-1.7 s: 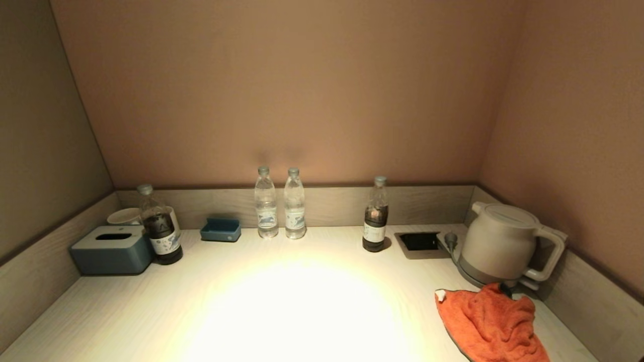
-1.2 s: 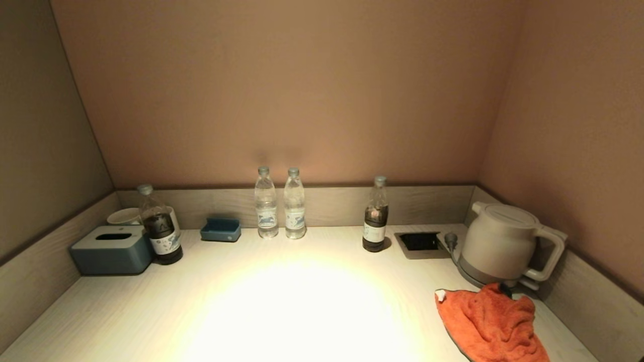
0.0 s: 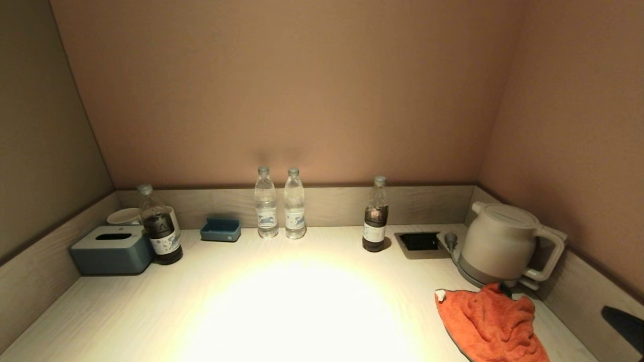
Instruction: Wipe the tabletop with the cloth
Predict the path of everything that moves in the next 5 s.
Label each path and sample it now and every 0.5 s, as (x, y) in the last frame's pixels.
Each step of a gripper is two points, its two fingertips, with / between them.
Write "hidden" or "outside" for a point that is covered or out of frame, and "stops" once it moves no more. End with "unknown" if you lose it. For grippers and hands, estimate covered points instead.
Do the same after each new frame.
robot's right gripper: outside (597, 170)/(598, 170) (578, 181)/(578, 181) (580, 253)/(580, 253) (565, 307)/(565, 308) (549, 309)/(550, 309) (546, 303)/(547, 303) (537, 302)/(553, 308) (524, 297)/(564, 311) (519, 295)/(569, 313) (524, 290)/(578, 309)

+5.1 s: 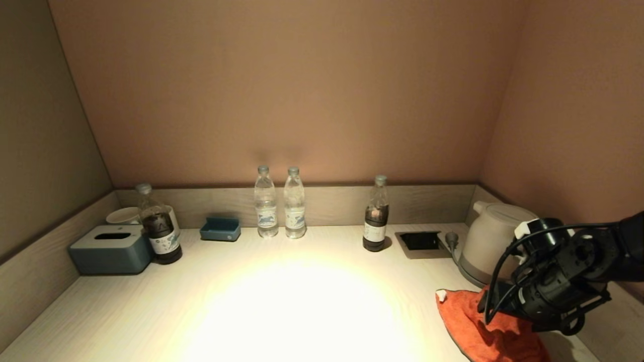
orange cloth: (493, 326) (493, 326) (493, 326) (493, 326) (493, 326) (494, 327) (494, 328) (494, 328) (494, 328) (486, 327) (470, 300)
robot's right gripper: (524, 288)/(578, 307) (522, 284)/(578, 301) (521, 292)/(577, 307) (520, 298)/(576, 313) (532, 303)/(561, 311) (545, 307)/(546, 307) (545, 308)/(546, 308) (545, 308)/(546, 308) (545, 308)/(546, 309) (539, 294)/(540, 294) (523, 251)/(524, 251)

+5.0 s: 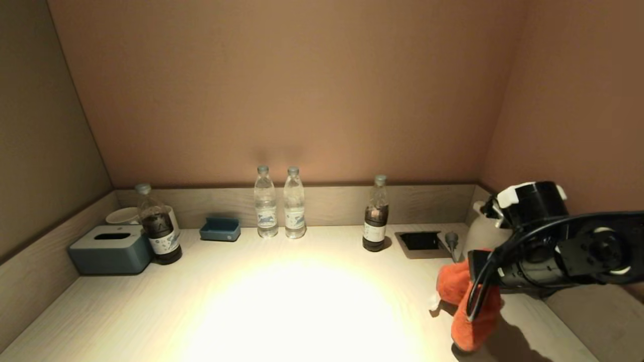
orange cloth: (470, 300) (427, 278) (385, 257) (378, 266) (379, 275) (381, 280) (384, 284) (385, 288) (385, 288) stops
robot's right gripper: (523, 251)/(524, 251) (476, 209)/(477, 209) (436, 205)/(437, 205) (419, 221)/(420, 221) (430, 229)/(431, 229) (430, 236)/(431, 236) (430, 238)/(430, 238) (431, 241)/(431, 241) (429, 246)/(430, 246) (426, 250)/(427, 250) (422, 256)/(422, 256)

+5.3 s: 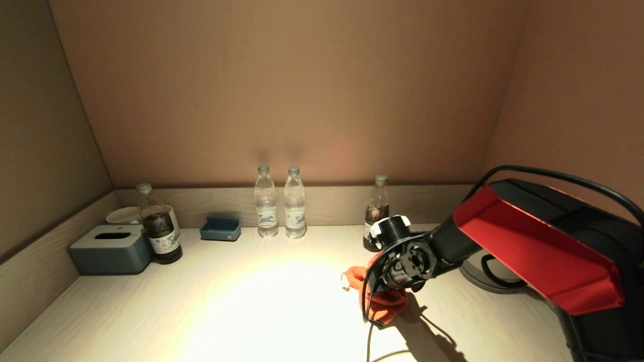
orange cloth: (378, 291) (374, 293) (360, 299) (344, 305) (332, 310) (323, 315) (310, 322) (297, 327) (285, 330) (276, 330) (275, 322)
robot's right gripper: (418, 259)/(419, 259) (415, 261)/(415, 261) (398, 266)/(398, 266) (385, 271)/(386, 270) (375, 272)/(376, 272) (368, 275)/(369, 275) (356, 280)/(357, 280) (342, 281)/(342, 281) (331, 286)/(332, 286) (322, 279)/(323, 278) (320, 273)/(320, 273)

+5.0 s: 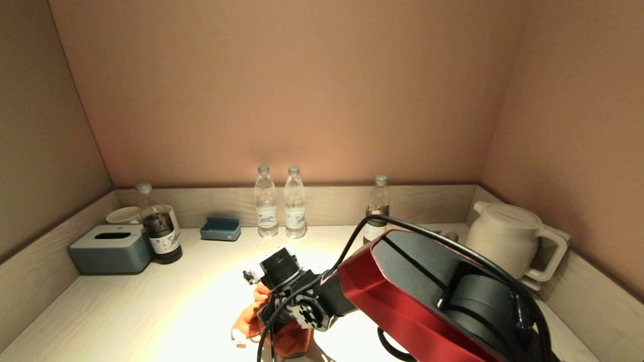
orange cloth: (275, 322) (274, 311) (274, 301) (284, 294) (300, 290) (317, 285) (336, 283) (364, 286) (362, 302) (342, 313) (325, 316)
robot's right gripper: (320, 273)/(320, 273) (322, 264)/(322, 264) (321, 255)/(321, 255) (316, 249)/(317, 248) (333, 249)/(333, 249) (362, 251)/(363, 250) (385, 247)/(385, 247) (420, 257)/(420, 257) (407, 264)/(408, 264) (385, 271)/(385, 271) (363, 270)/(363, 270)

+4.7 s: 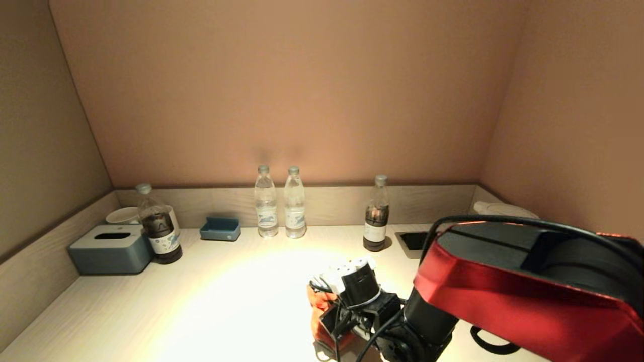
orange cloth: (335, 317) (319, 315) (304, 313) (287, 312) (262, 318) (243, 324) (240, 328) (242, 334) (245, 335) (246, 333) (244, 330)
robot's right gripper: (374, 272)/(374, 272) (357, 268)/(357, 267) (336, 268)/(336, 268) (321, 270)/(322, 269) (301, 278)/(301, 277) (291, 282)/(291, 282) (289, 291)/(289, 291) (292, 302)/(293, 301) (298, 304)/(298, 304) (297, 300)/(297, 300) (293, 298)/(293, 298)

